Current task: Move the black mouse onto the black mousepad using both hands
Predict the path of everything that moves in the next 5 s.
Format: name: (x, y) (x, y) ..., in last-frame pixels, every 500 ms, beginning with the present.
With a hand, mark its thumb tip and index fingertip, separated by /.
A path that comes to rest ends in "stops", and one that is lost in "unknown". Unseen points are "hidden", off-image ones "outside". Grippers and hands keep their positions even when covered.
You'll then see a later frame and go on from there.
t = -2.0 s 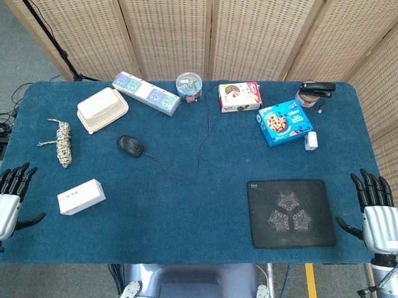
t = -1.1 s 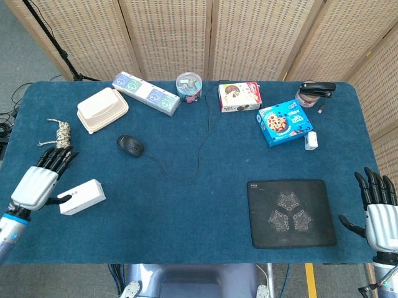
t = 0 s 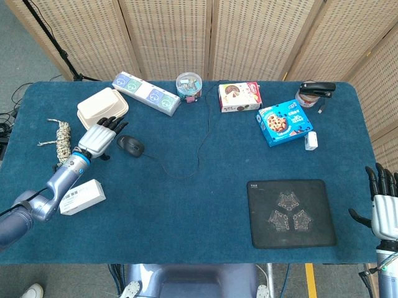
black wired mouse: (131, 146) (131, 146) (135, 147) (154, 155) (193, 184) (221, 202) stops
left robot hand: (109, 158)/(128, 123) (122, 156)/(135, 133) (126, 155)/(140, 133) (142, 162)/(159, 141) (180, 191)/(200, 172) (210, 207)/(229, 189) (205, 201)/(233, 168) (131, 176)/(146, 135) (70, 184)/(67, 138) (55, 187)/(45, 139) (52, 185)/(39, 137)
right robot hand: (349, 210)/(366, 167) (351, 209)/(368, 166) (353, 207)/(370, 165) (354, 207)/(372, 165) (356, 209)/(376, 165) (358, 209)/(379, 166) (356, 210)/(377, 167) (343, 210)/(355, 166) (293, 209)/(289, 165) (233, 210)/(225, 162) (213, 214)/(200, 173)

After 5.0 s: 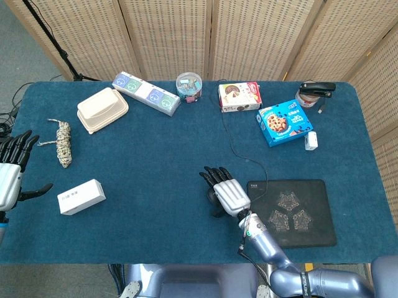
black wired mouse: (221, 201) (221, 201) (221, 201) (221, 200) (221, 199) (227, 196) (245, 198) (268, 206) (288, 204) (281, 195) (263, 191)
left robot hand: (52, 185)/(39, 137) (52, 184)/(37, 135) (52, 184)/(37, 136) (52, 185)/(37, 136) (52, 185)/(37, 136) (52, 186)/(38, 137) (54, 187)/(41, 138) (57, 189)/(46, 140) (61, 191)/(52, 143) stops
right robot hand: (213, 214)/(200, 173) (211, 212)/(203, 171) (213, 211)/(208, 170) (210, 211)/(208, 173) (211, 209)/(209, 178) (220, 205)/(214, 179) (243, 210)/(231, 185) (266, 219)/(253, 195) (285, 217)/(275, 190) (276, 207)/(269, 182) (259, 202)/(251, 179)

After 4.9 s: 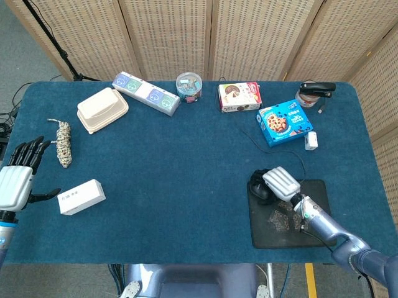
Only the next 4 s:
left robot hand: (60, 189)/(50, 142) (60, 191)/(51, 143) (60, 191)/(51, 143) (60, 191)/(51, 143) (60, 191)/(51, 143) (59, 190)/(49, 142) (58, 192)/(48, 144) (55, 200)/(44, 152) (53, 204)/(41, 157)
right robot hand: (259, 202)/(252, 179) (256, 202)/(248, 178) (257, 201)/(248, 178) (256, 200)/(244, 178) (256, 202)/(242, 177) (256, 205)/(240, 175) (261, 207)/(244, 172) (285, 209)/(277, 168) (300, 211)/(297, 166)

